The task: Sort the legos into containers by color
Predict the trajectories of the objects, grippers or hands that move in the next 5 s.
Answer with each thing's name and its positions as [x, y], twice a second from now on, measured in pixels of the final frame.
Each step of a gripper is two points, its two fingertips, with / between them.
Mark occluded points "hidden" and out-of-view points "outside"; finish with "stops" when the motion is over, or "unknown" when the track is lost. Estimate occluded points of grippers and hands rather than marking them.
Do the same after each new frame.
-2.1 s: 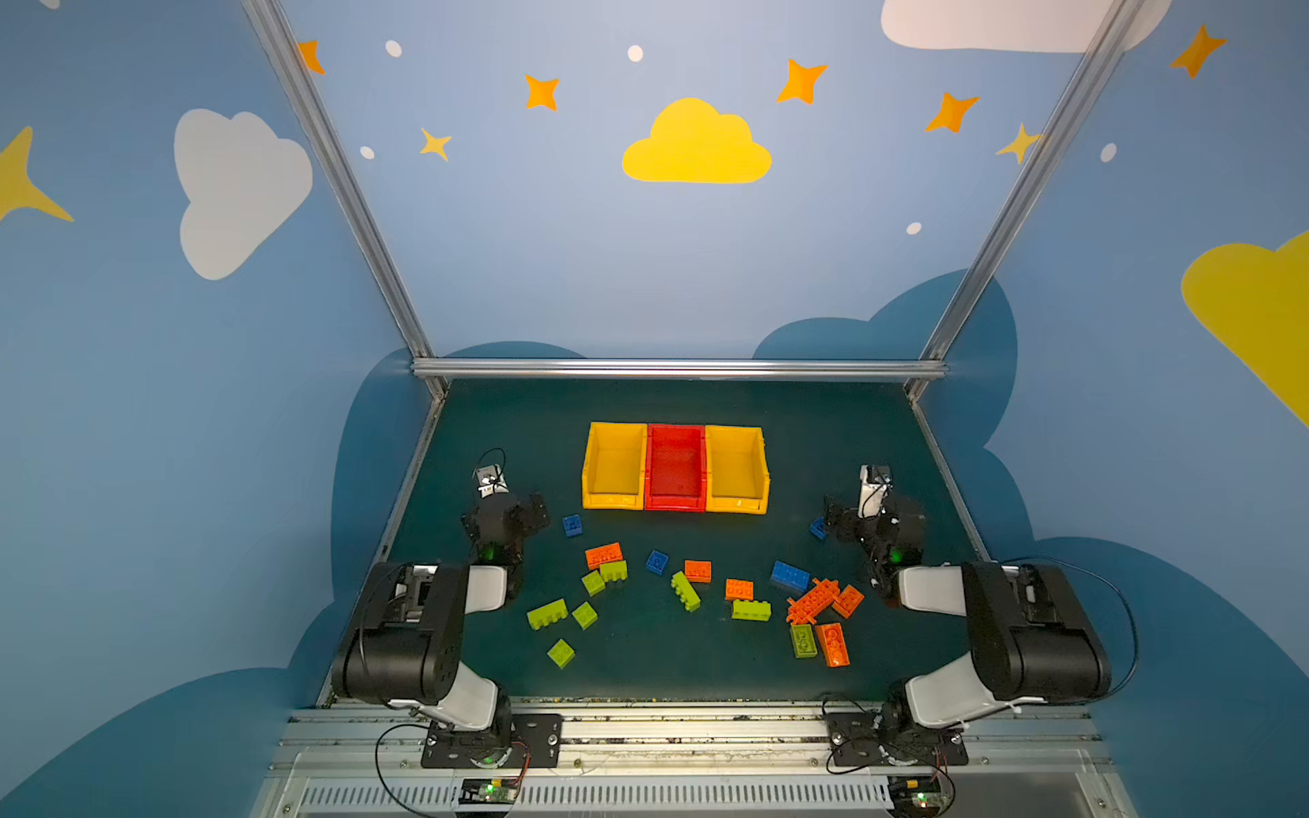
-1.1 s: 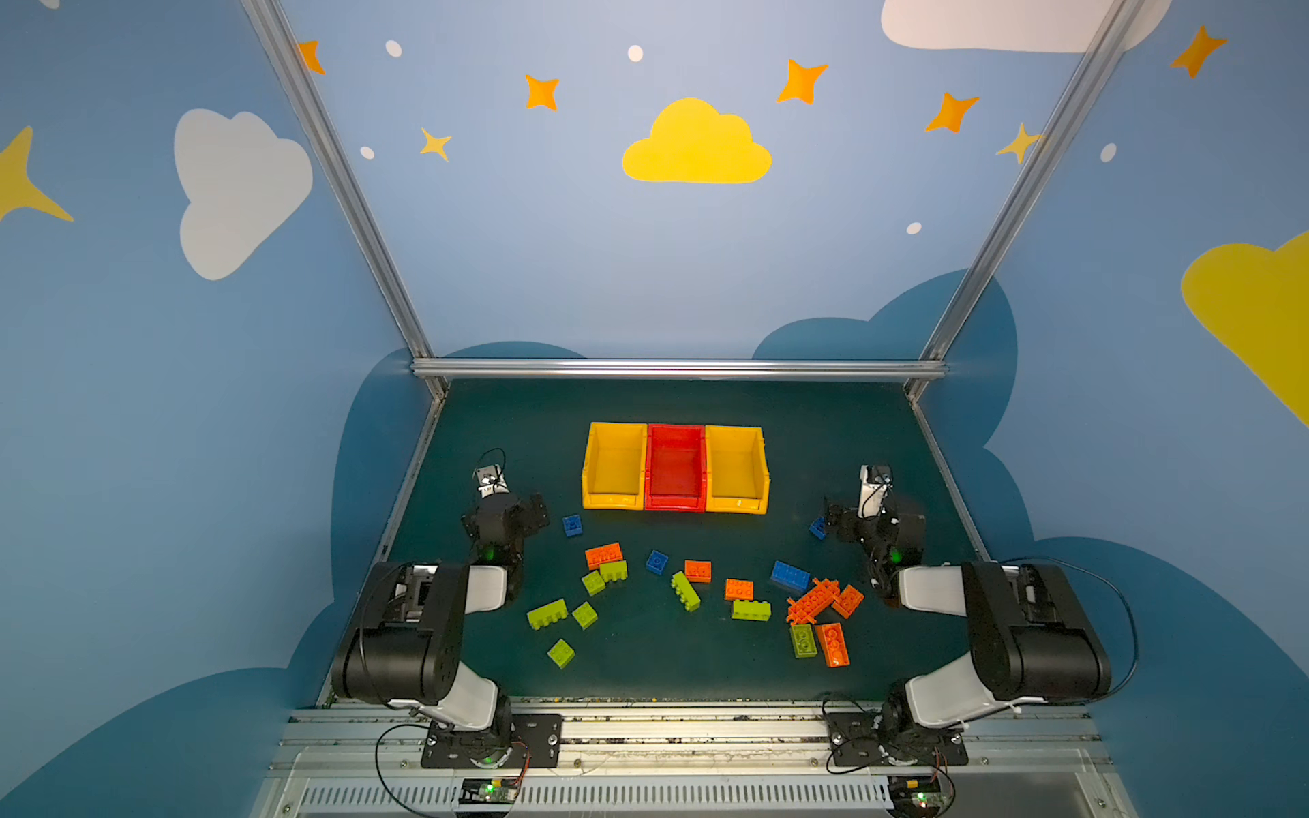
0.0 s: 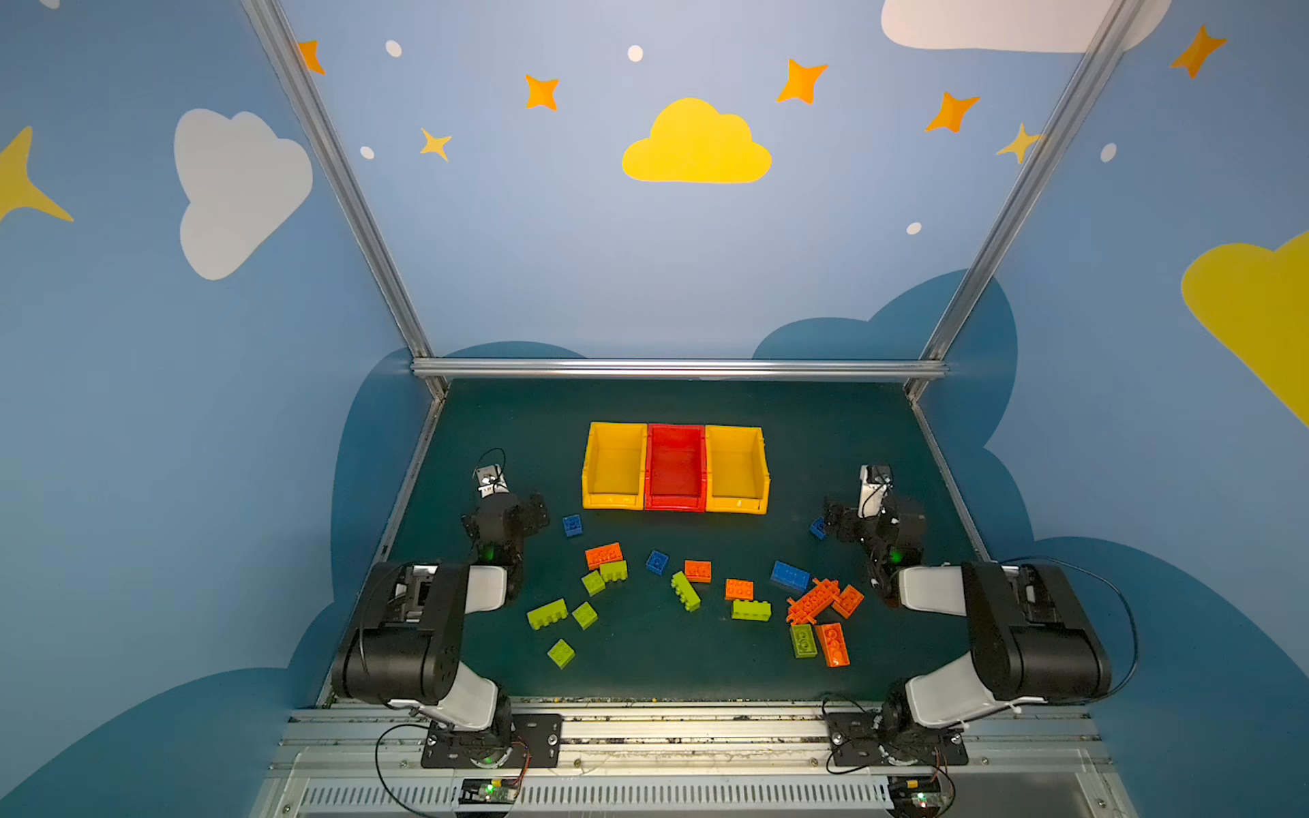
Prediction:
small blue brick: [820, 528] [820, 528] [820, 528] [820, 528] [820, 528] [824, 507] hidden [731, 461] [738, 470] stops
robot's left gripper: [483, 502]/[532, 493] [484, 502]/[532, 493] [518, 436]/[570, 434] [630, 455]/[677, 471] [637, 456]/[683, 476] [628, 455]/[675, 473] [602, 455]/[653, 468] [559, 471]/[613, 474] [581, 469]/[632, 477] [632, 466]/[680, 481] [638, 463]/[685, 480]
robot's right gripper: [827, 498]/[872, 498] [850, 449]/[898, 459] [833, 501]/[877, 520] [816, 517]/[849, 536] [811, 522]/[830, 533] [817, 507]/[830, 512] [756, 436]/[768, 440] [718, 453]/[739, 458] [736, 466]/[773, 473] [772, 566]/[817, 580] [761, 567]/[803, 582]

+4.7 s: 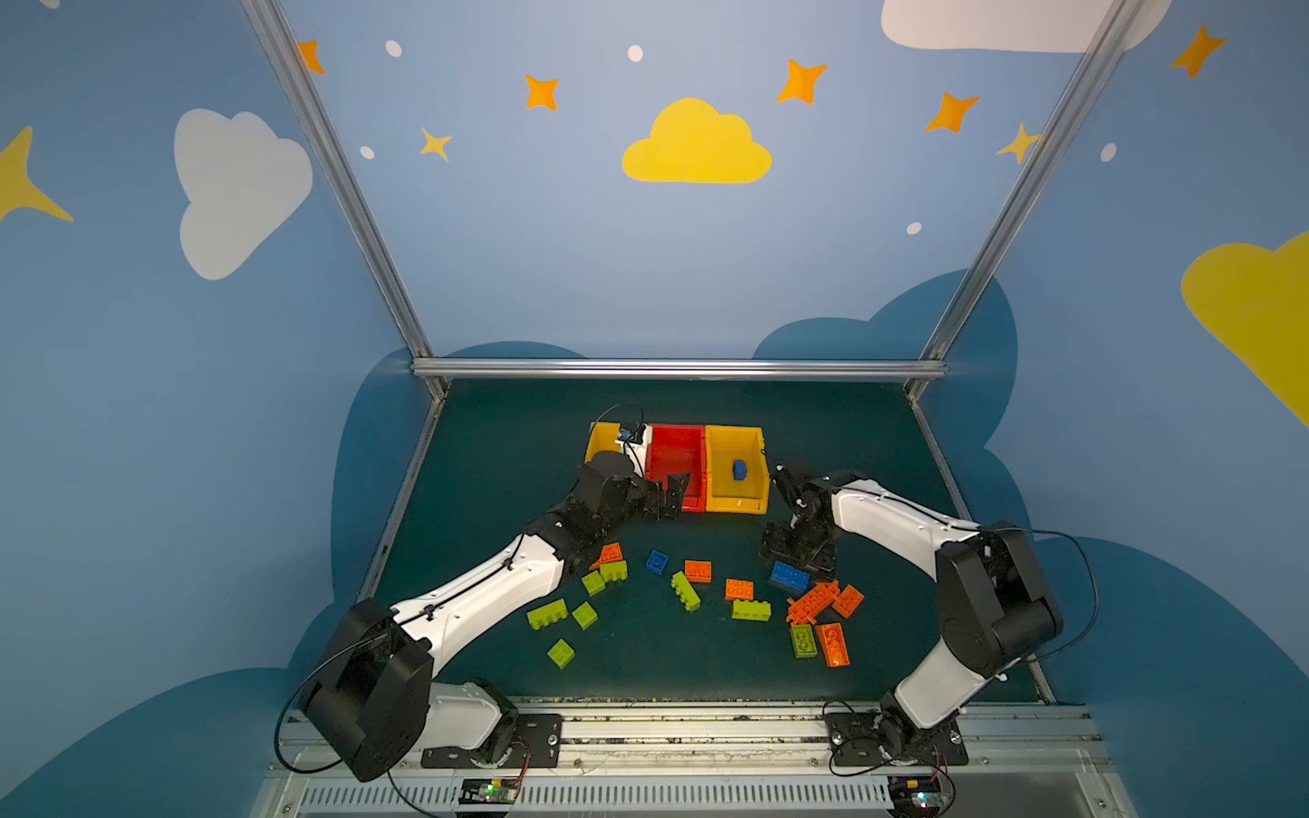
long blue brick: [789, 577] [786, 573] [770, 540] [738, 462] stops
robot's left gripper: [637, 461]/[685, 477] [637, 464]/[684, 481] [623, 463]/[672, 478] [580, 490]/[633, 497] [555, 514]/[610, 518] [590, 529]/[640, 538] [631, 538]/[674, 548] [637, 556]/[673, 563] [642, 558]/[665, 564] [646, 556]/[658, 561] [682, 489]/[694, 493]
robot's right gripper: [766, 563]/[809, 578] [766, 569]/[798, 581] [756, 517]/[784, 526] [725, 456]/[751, 461] [725, 443]/[759, 450] [729, 444]/[769, 452] [768, 481]/[814, 493] [786, 494]/[834, 507] [795, 497]/[842, 512] stops

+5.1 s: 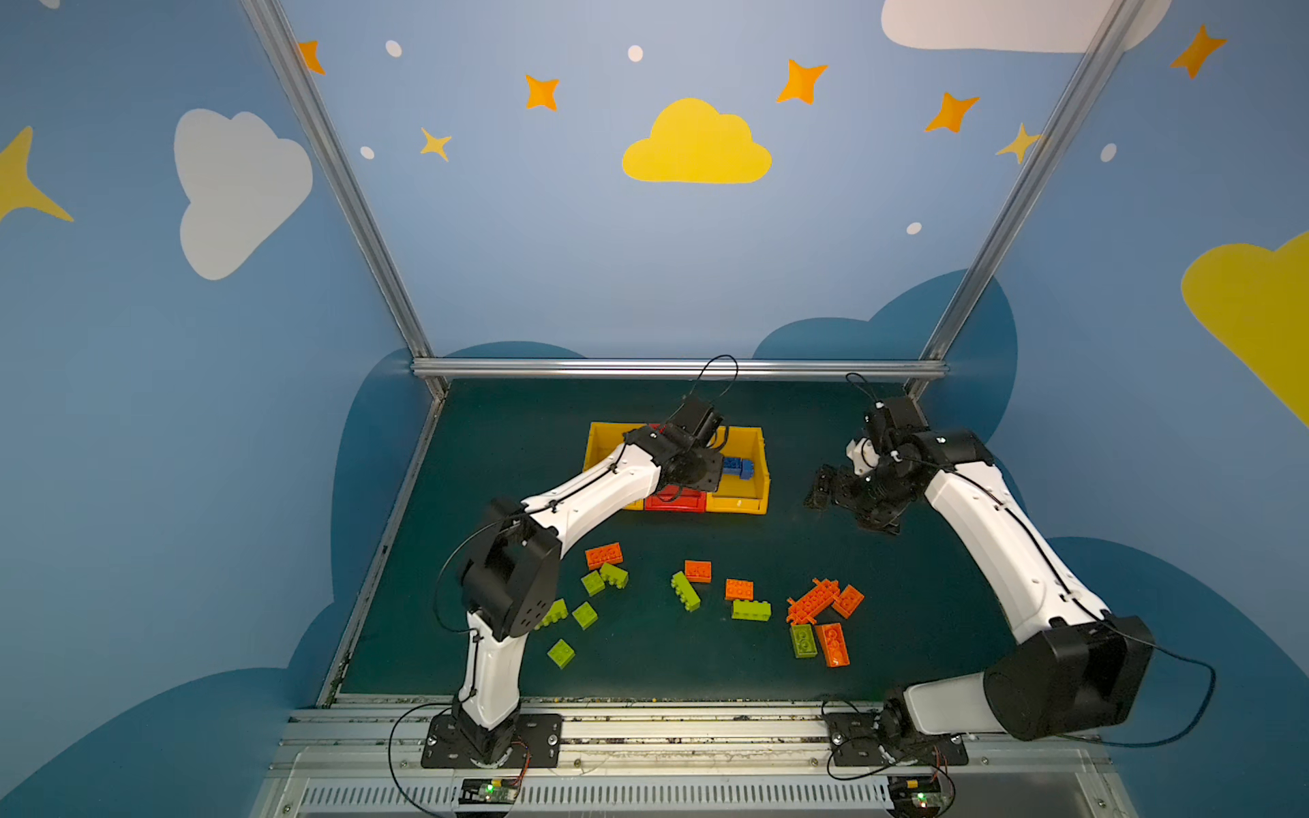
small blue brick: hidden hidden hidden hidden hidden hidden hidden [573, 532] hidden hidden [734, 489]
robot's left gripper: [701, 470]/[713, 473] [740, 463]/[751, 467] [739, 458]/[765, 465] [674, 455]/[711, 462] [556, 510]/[607, 500] [540, 534]/[585, 520] [551, 531]/[584, 521] [565, 527]/[576, 524] [603, 481]/[615, 480] [712, 462]/[724, 463] [727, 463]/[758, 467]
robot's right gripper: [808, 504]/[855, 522] [831, 502]/[879, 524] [839, 503]/[888, 526] [818, 490]/[863, 511] [757, 478]/[801, 488] [734, 469]/[779, 478] [740, 473]/[786, 482] [741, 467]/[788, 476] [749, 482]/[796, 491] [812, 490]/[861, 508] [843, 499]/[893, 519]

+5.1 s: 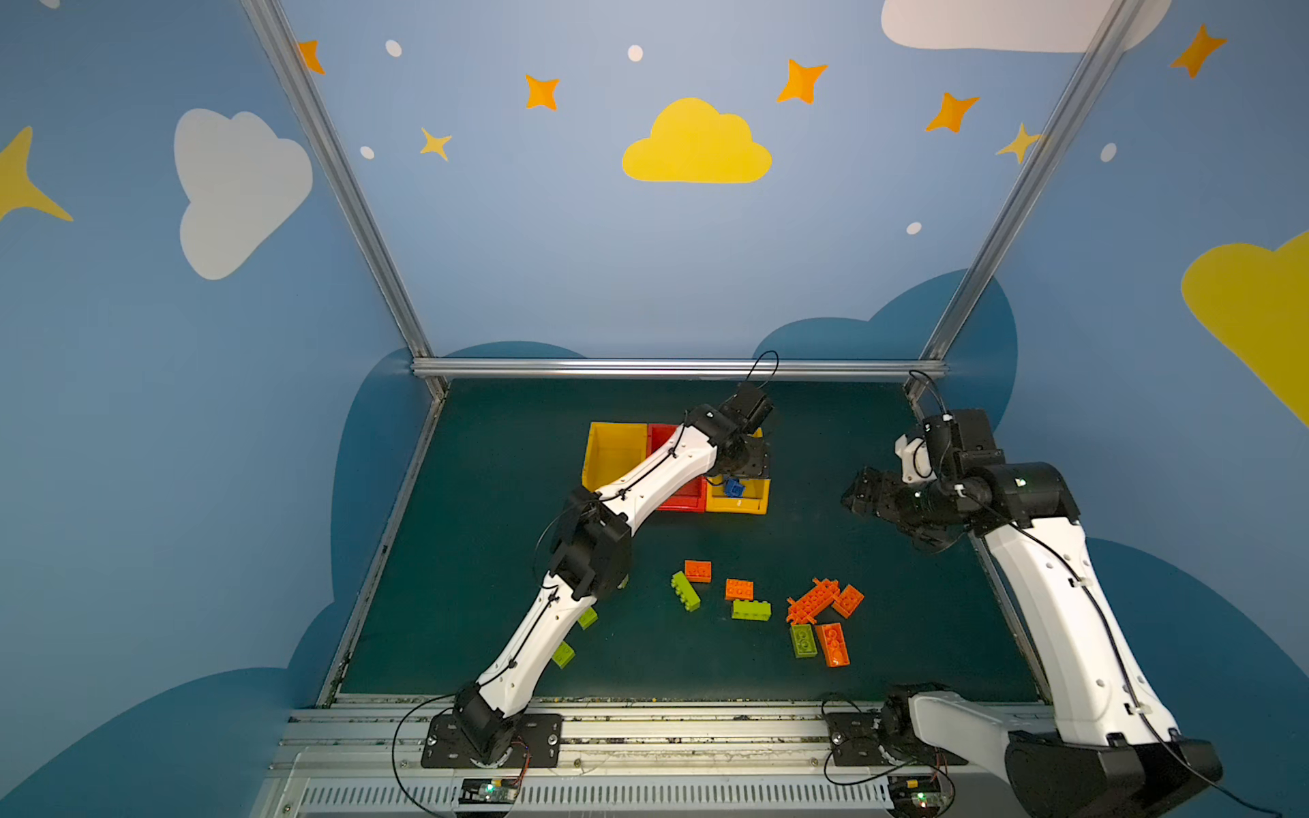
long orange brick: hidden [603, 554] [603, 554] hidden hidden hidden hidden hidden hidden [667, 462] hidden
robot's left gripper: [725, 463]/[761, 467] [697, 467]/[741, 472] [604, 522]/[653, 521] [574, 557]/[622, 547] [580, 559]/[623, 548] [591, 558]/[617, 552] [601, 515]/[630, 511] [651, 452]/[679, 452] [663, 439]/[694, 440] [658, 439]/[703, 443] [662, 463]/[711, 470]
robot's right gripper: [844, 501]/[895, 521] [841, 507]/[892, 525] [798, 494]/[847, 507] [764, 477]/[811, 487] [764, 475]/[811, 486] [764, 476]/[811, 486] [764, 476]/[812, 487] [784, 481]/[832, 494] [819, 494]/[869, 512] stops

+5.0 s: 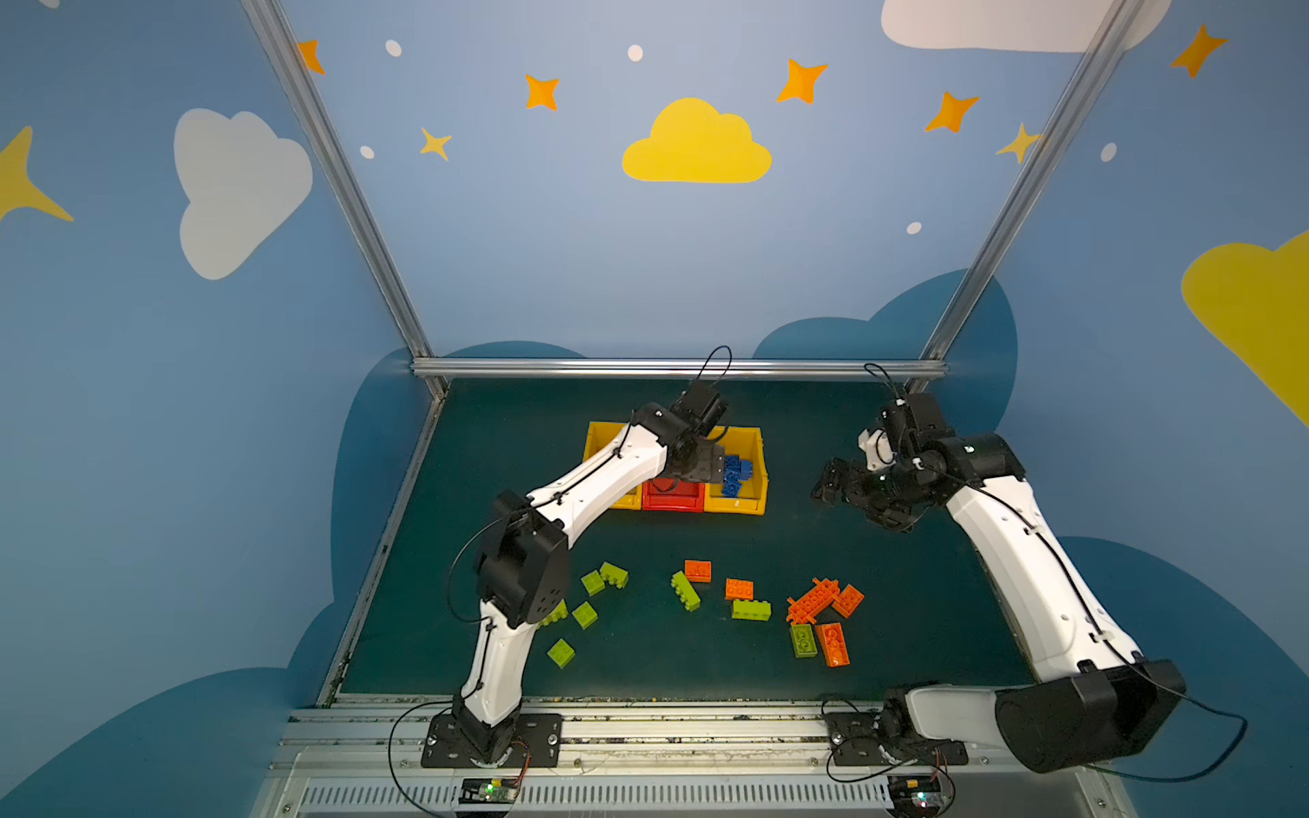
small orange brick: [697, 571] [697, 571] [697, 572] [695, 575] [692, 575] [685, 573] [672, 563] [676, 503] [674, 459] hidden hidden
robot's left gripper: [662, 463]/[711, 470] [672, 526]/[721, 531] [673, 561]/[718, 567] [673, 567]/[709, 573] [678, 562]/[703, 567] [673, 565]/[698, 570] [663, 557]/[683, 560] [667, 489]/[687, 491] [652, 435]/[674, 434] [652, 428]/[695, 426] [635, 418]/[688, 422]
robot's right gripper: [814, 496]/[863, 515] [817, 509]/[867, 528] [823, 531]/[874, 551] [826, 534]/[878, 553] [821, 530]/[872, 548] [816, 524]/[866, 542] [815, 516]/[865, 534] [816, 503]/[866, 520] [820, 501]/[870, 519] [826, 504]/[878, 520] [791, 558]/[840, 569]

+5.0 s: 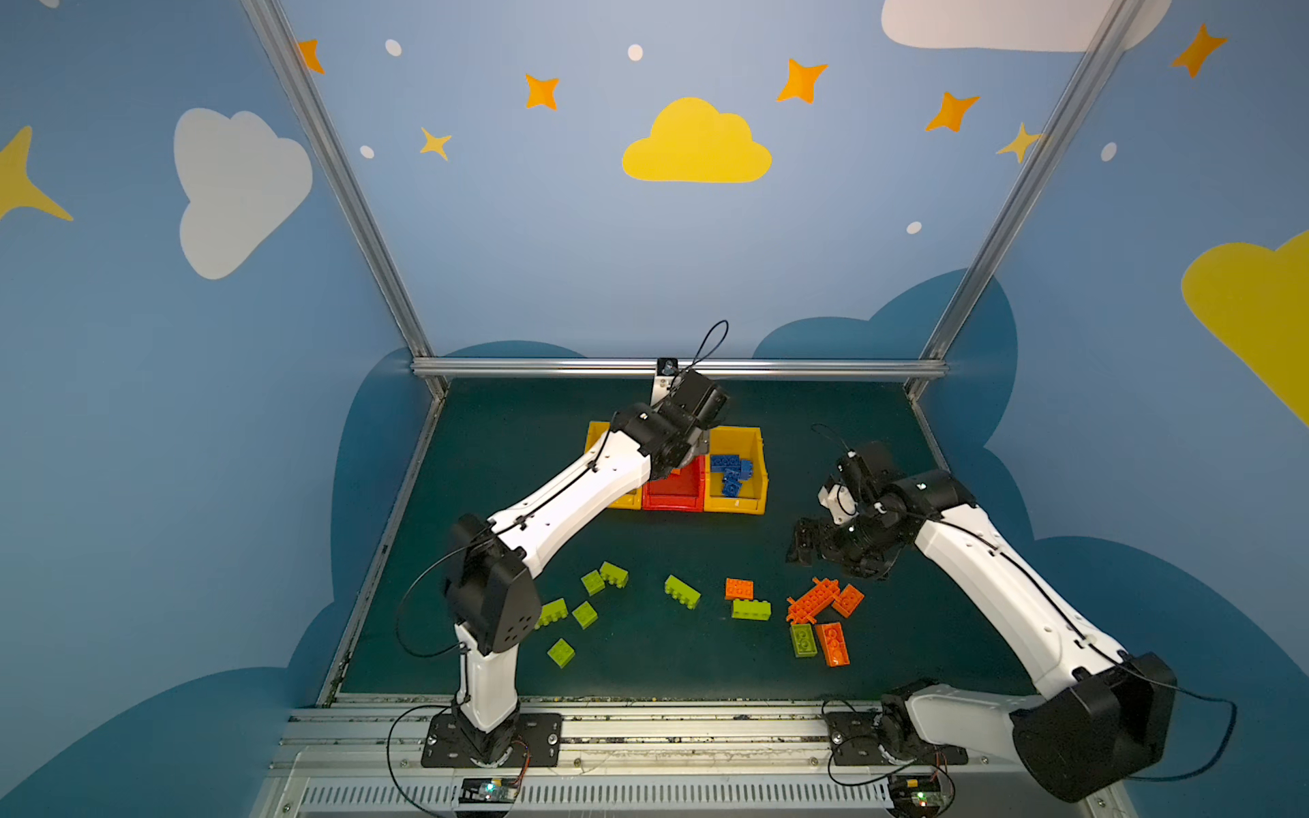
small orange brick: [738, 589] [738, 589] [738, 589] [738, 589] [726, 566] [701, 505] [682, 481] [669, 483] [669, 483] [669, 483] hidden
robot's left gripper: [633, 422]/[686, 426] [579, 485]/[636, 485] [542, 517]/[599, 518] [540, 531]/[597, 531] [550, 528]/[607, 527] [552, 510]/[607, 506] [541, 499]/[597, 493] [544, 496]/[599, 490] [596, 496]/[645, 496] [671, 508]/[716, 523] [678, 513]/[722, 531]
robot's right gripper: [790, 560]/[839, 571] [757, 579]/[807, 591] [726, 581]/[773, 590] [720, 584]/[760, 590] [726, 592]/[748, 595] [691, 506]/[712, 509] [671, 475]/[690, 478] [654, 465]/[688, 471] [745, 519]/[784, 529] [799, 597]/[838, 619] [801, 596]/[838, 620]

